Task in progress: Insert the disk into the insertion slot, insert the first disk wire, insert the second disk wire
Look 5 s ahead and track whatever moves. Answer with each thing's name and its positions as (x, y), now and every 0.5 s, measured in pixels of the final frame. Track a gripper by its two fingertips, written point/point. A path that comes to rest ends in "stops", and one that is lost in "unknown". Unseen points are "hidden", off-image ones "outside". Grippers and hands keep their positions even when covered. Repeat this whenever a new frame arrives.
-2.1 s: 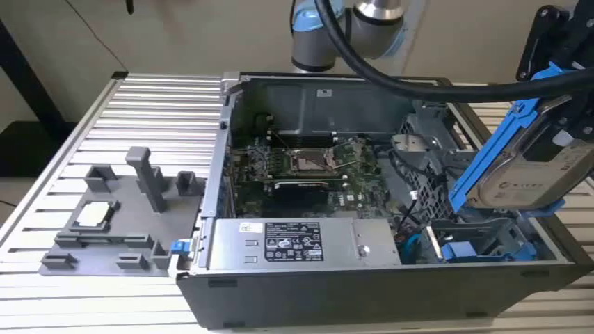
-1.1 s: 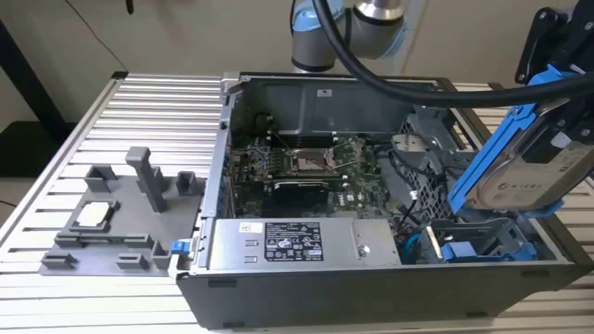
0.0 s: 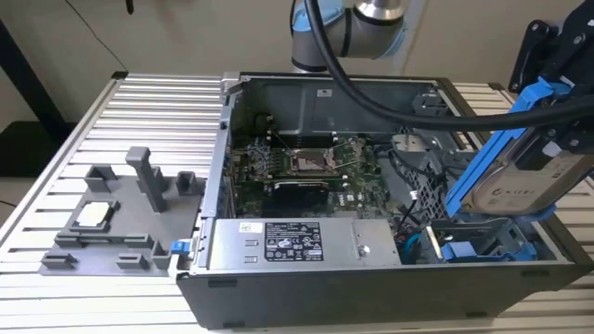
hard disk in blue caddy: (535, 160) (531, 163) (528, 166) (525, 169) (521, 173) (517, 177) (514, 181) (512, 184) (512, 187) (512, 190) (511, 192)
gripper: (512, 147)/(526, 164) (508, 150)/(522, 167) (504, 153)/(517, 171) (500, 157)/(512, 174) (496, 159)/(507, 177) (492, 164)/(503, 181) (489, 169)/(500, 186) (489, 172)/(499, 189) (490, 175)/(501, 192) stops

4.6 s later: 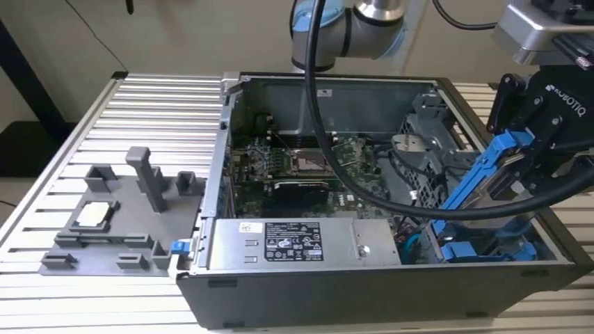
hard disk in blue caddy: (511, 190) (511, 193) (510, 195) (510, 197) (506, 201) (503, 204) (499, 208) (495, 212) (490, 218) (483, 226) (476, 234)
gripper: (489, 177)/(499, 194) (489, 179)/(499, 196) (488, 181)/(499, 198) (488, 183)/(498, 200) (485, 186)/(495, 203) (481, 191)/(491, 208) (477, 196)/(487, 212) (474, 200)/(483, 217) stops

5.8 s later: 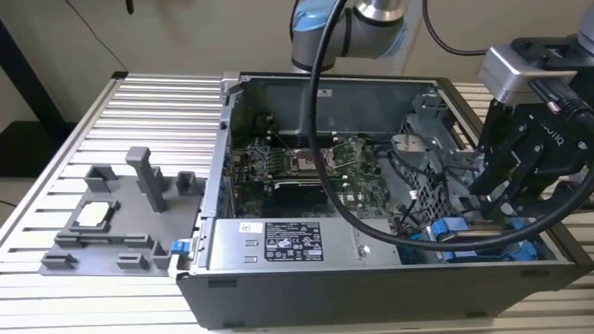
gripper: (478, 192)/(491, 214) (481, 189)/(495, 211) (488, 187)/(502, 210) (495, 184)/(509, 207) (496, 178)/(510, 200) (491, 171)/(504, 192) (489, 168)/(503, 188) (491, 165)/(505, 184) (491, 165)/(507, 184) (492, 170)/(509, 188) (489, 170)/(507, 188)

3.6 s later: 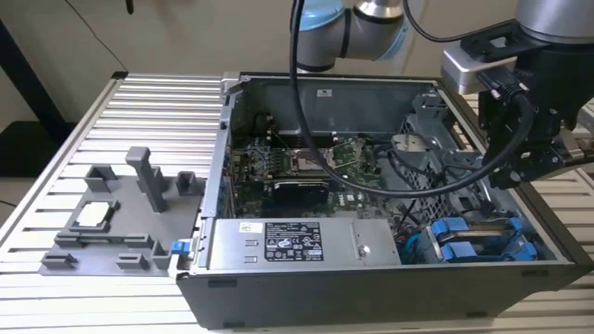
gripper: (491, 165)/(506, 184) (491, 166)/(507, 185) (491, 170)/(508, 188) (489, 170)/(506, 188) (489, 171)/(506, 187) (497, 179)/(503, 185) (497, 180)/(503, 185) (497, 181)/(503, 186) stops

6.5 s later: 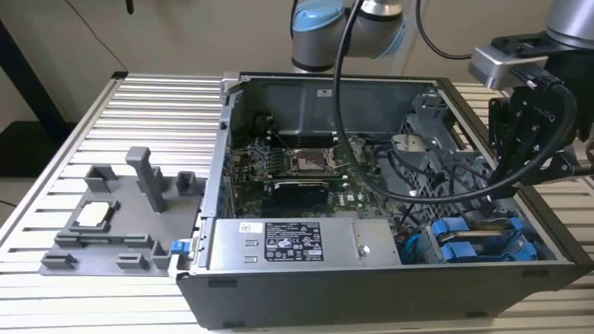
gripper: (497, 186)/(502, 192) (497, 188)/(501, 194) (499, 192)/(504, 197) (501, 195)/(506, 201) (504, 199)/(509, 205) (505, 202)/(510, 208) (501, 196)/(505, 202) (497, 190)/(501, 196) (501, 191)/(505, 198) (503, 195)/(507, 201) (500, 199)/(504, 206)

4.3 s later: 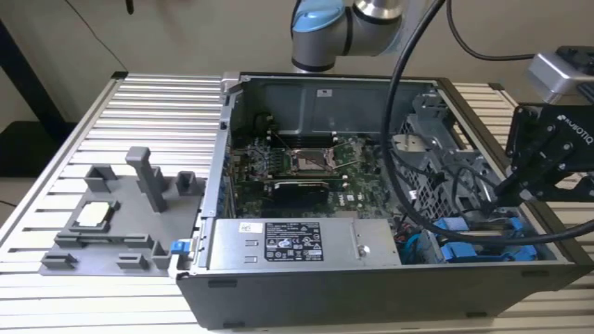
gripper: (503, 193)/(507, 199) (501, 198)/(505, 204) (498, 202)/(502, 208) (496, 204)/(500, 210) (496, 205)/(500, 211) (497, 206)/(501, 213) (497, 208)/(501, 214) (496, 209)/(500, 215) (496, 209)/(500, 216) (496, 210)/(500, 217) (493, 213)/(497, 220)

